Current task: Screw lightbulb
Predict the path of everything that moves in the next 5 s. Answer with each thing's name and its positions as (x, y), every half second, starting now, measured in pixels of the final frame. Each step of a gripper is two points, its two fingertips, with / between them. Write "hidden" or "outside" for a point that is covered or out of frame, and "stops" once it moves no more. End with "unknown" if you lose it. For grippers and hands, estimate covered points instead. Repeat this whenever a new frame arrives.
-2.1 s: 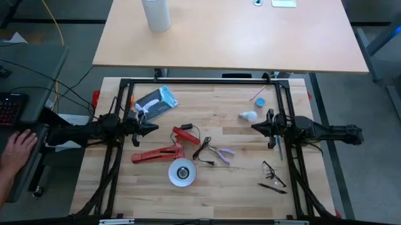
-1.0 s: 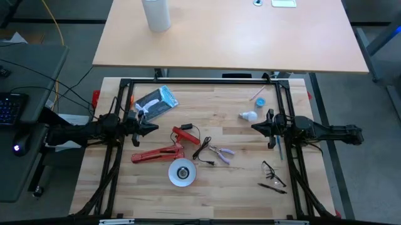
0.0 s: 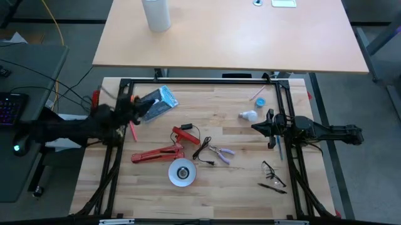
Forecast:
white lightbulb: (249, 116) (249, 113) (249, 115) (249, 117) (249, 115) (249, 114) (251, 115) (249, 113) (230, 106) (201, 127) (188, 148)
robot's left gripper: (157, 100)/(157, 100) (193, 80)/(194, 82) (233, 83)/(235, 89) (243, 116)/(241, 123) (247, 112)/(245, 119) (245, 109)/(245, 116) (244, 117)/(244, 120) (246, 111)/(246, 114) (221, 104)/(221, 107) (190, 136)/(191, 139) (179, 158)/(179, 161)
robot's right gripper: (251, 126)/(251, 126) (255, 111)/(255, 111) (282, 88)/(282, 88) (280, 88)/(280, 88) (274, 90)/(274, 90) (267, 92)/(267, 92) (267, 92)/(267, 92) (269, 91)/(269, 91) (266, 95)/(266, 95) (244, 119)/(244, 119) (210, 156)/(210, 156)

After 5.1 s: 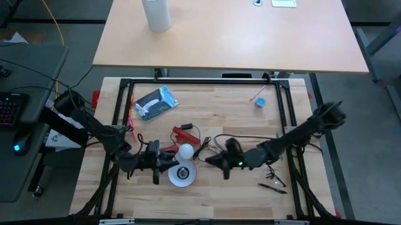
white lightbulb: (185, 153) (187, 157) (188, 161) (190, 165) (190, 164) (189, 164) (189, 163) (186, 166) (190, 164) (191, 165) (193, 167)
red desk lamp: (172, 157) (173, 157) (173, 157) (175, 156) (176, 154) stops
robot's left gripper: (179, 159)/(179, 162) (184, 170)/(184, 173) (185, 171)/(185, 175) (188, 170)/(188, 173) (189, 168)/(189, 171) (190, 165)/(190, 171) (190, 167)/(190, 172) (188, 169)/(187, 173) (192, 166)/(192, 171) (191, 167)/(191, 172) (191, 165)/(191, 175)
robot's right gripper: (205, 160)/(205, 160) (199, 165)/(199, 165) (199, 164)/(199, 164) (198, 163)/(198, 163) (198, 163)/(198, 163) (194, 166)/(194, 166) (190, 172)/(190, 172) (193, 165)/(193, 165) stops

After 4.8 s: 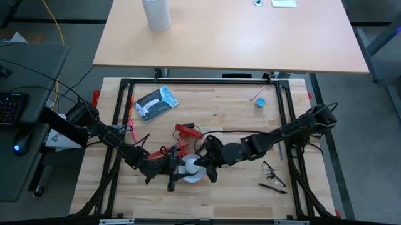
red desk lamp: (179, 153) (178, 152) (177, 151) (177, 151) (177, 151) (175, 147) stops
robot's left gripper: (191, 166)/(191, 174) (191, 165)/(191, 175) (186, 162)/(185, 166) (182, 159)/(182, 159) (182, 167)/(182, 167) (188, 168)/(188, 168) (182, 158)/(182, 158) (168, 149)/(168, 149) (167, 155)/(167, 155) stops
robot's right gripper: (194, 162)/(194, 162) (193, 163)/(193, 163) (196, 162)/(196, 162) (201, 161)/(201, 161) (203, 164)/(203, 164) (205, 168)/(205, 168) (199, 162)/(199, 161) (189, 161)/(185, 149) (190, 164)/(182, 153) (192, 160)/(184, 149) (191, 158)/(184, 149)

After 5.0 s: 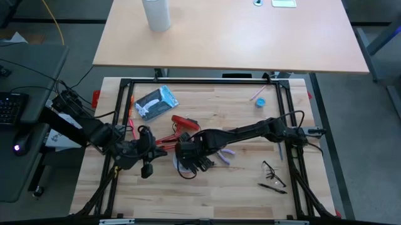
robot's left gripper: (167, 153)/(167, 153) (167, 148)/(167, 148) (178, 154)/(181, 162) (186, 159)/(187, 161) (185, 159)/(188, 167) (187, 151)/(192, 162) (187, 147)/(191, 156) (188, 148)/(191, 153) (187, 147)/(189, 152) stops
robot's right gripper: (191, 158)/(184, 149) (194, 153)/(187, 143) (197, 157)/(190, 146) (197, 155)/(190, 145) (197, 156)/(190, 146) (196, 155)/(189, 146) (195, 155)/(188, 145) (194, 153)/(187, 143) (197, 152)/(190, 141) (196, 151)/(190, 140) (199, 153)/(191, 138)

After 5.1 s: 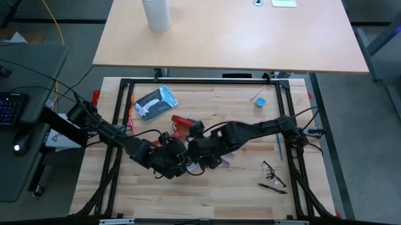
robot's left gripper: (185, 148)/(187, 153) (180, 152)/(182, 155) (184, 151)/(186, 155) (191, 149)/(193, 153) (191, 149)/(193, 153) (191, 149)/(194, 153) (184, 146)/(188, 156) (171, 168)/(171, 169) (181, 161)/(181, 161) (184, 161)/(184, 161) (179, 165)/(179, 165)
robot's right gripper: (200, 153)/(191, 136) (190, 154)/(185, 133) (189, 159)/(186, 138) (191, 157)/(188, 137) (192, 158)/(189, 141) (191, 154)/(189, 141) (191, 150)/(189, 138) (192, 154)/(190, 142) (188, 165)/(185, 153) (192, 160)/(189, 149) (192, 162)/(190, 151)

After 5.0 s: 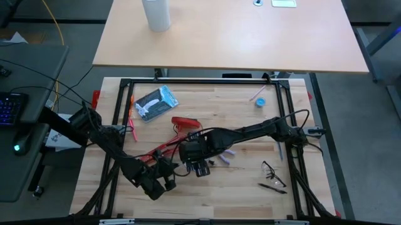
robot's left gripper: (179, 165)/(179, 165) (179, 164)/(179, 164) (180, 161)/(180, 161) (181, 158)/(181, 158) (181, 157)/(181, 157) (181, 157)/(181, 157) (180, 157)/(180, 157) (180, 156)/(180, 156) (179, 156)/(179, 156) (181, 158)/(181, 158) (183, 163)/(183, 163)
robot's right gripper: (192, 162)/(190, 151) (195, 163)/(194, 152) (194, 163)/(193, 153) (194, 165)/(193, 154) (195, 165)/(193, 153) (195, 168)/(193, 156) (195, 170)/(193, 154) (191, 168)/(188, 151) (205, 165)/(203, 147) (207, 166)/(207, 166) (204, 169)/(204, 169)

